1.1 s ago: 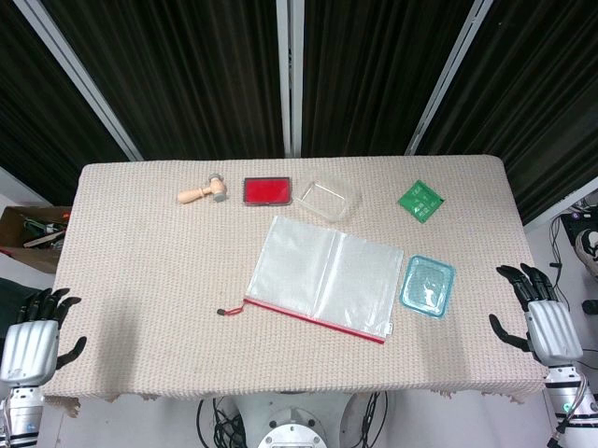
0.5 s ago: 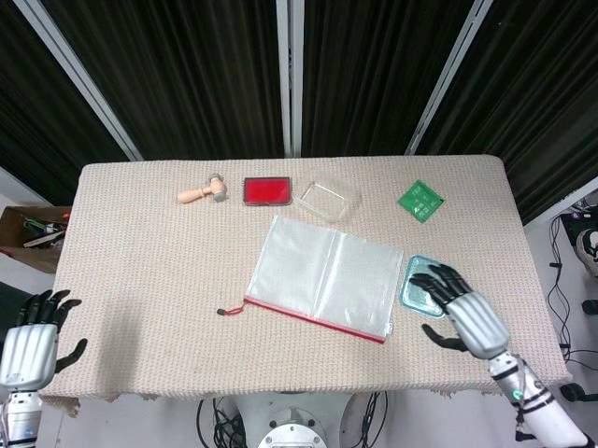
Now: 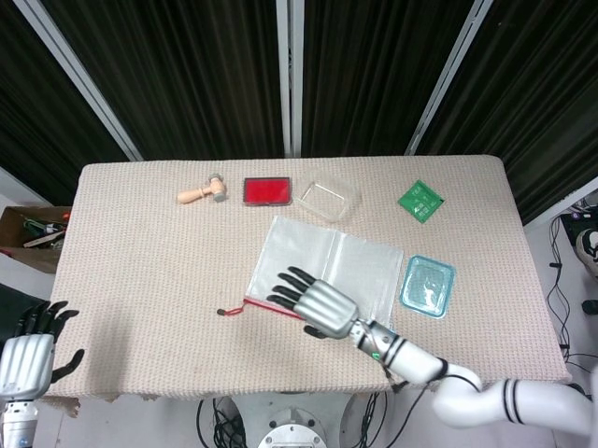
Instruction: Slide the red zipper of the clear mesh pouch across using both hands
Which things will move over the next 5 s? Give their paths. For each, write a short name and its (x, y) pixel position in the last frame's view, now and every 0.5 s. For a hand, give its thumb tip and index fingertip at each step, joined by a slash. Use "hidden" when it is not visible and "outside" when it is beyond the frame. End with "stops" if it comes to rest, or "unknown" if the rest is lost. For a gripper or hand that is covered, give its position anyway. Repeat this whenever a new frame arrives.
clear mesh pouch with red zipper: (326, 277) (326, 277) (326, 277) (326, 277) (325, 278) (316, 282) (307, 287) (304, 288) (303, 288) stops
left robot hand: (82, 350)/(79, 312) (80, 350)/(77, 312) (81, 348)/(77, 310) (80, 348)/(76, 310) (92, 342)/(89, 305) (139, 322)/(141, 284) (201, 313)/(205, 275) (225, 321)/(225, 284) (227, 325)/(229, 290) (227, 325)/(231, 292) (230, 321)/(232, 297)
right robot hand: (305, 329)/(267, 298) (249, 318)/(225, 301) (239, 314)/(224, 302) (235, 312)/(222, 301) (233, 312)/(219, 301) (231, 316)/(218, 308) (230, 320)/(217, 313) (230, 318)/(216, 310) (231, 317)/(217, 308) (234, 316)/(219, 307) (235, 317)/(222, 310)

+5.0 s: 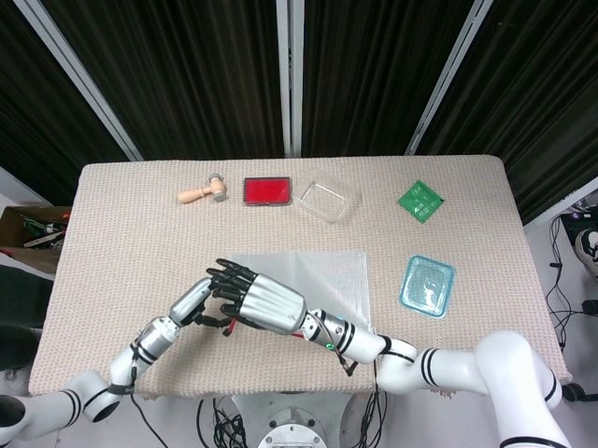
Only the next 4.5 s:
clear mesh pouch with red zipper: (300, 290) (292, 290) (289, 292) (282, 292) (277, 287) (269, 276) (263, 268) (269, 266) (280, 267) (280, 267)
left robot hand: (230, 321)/(232, 297) (230, 314)/(229, 301) (225, 314)/(225, 303) (218, 301)/(217, 293) (211, 285)/(207, 278) (197, 270)/(192, 262) (187, 266)/(183, 257) (188, 274)/(186, 255) (158, 286)/(159, 249) (106, 288)/(105, 248)
right robot hand: (235, 317)/(222, 310) (245, 323)/(232, 315) (246, 323)/(235, 316) (253, 320)/(247, 316) (269, 326)/(262, 324) (300, 333)/(293, 329) (330, 335)/(323, 330) (353, 335)/(338, 318) (397, 320)/(380, 277) (445, 296)/(442, 243)

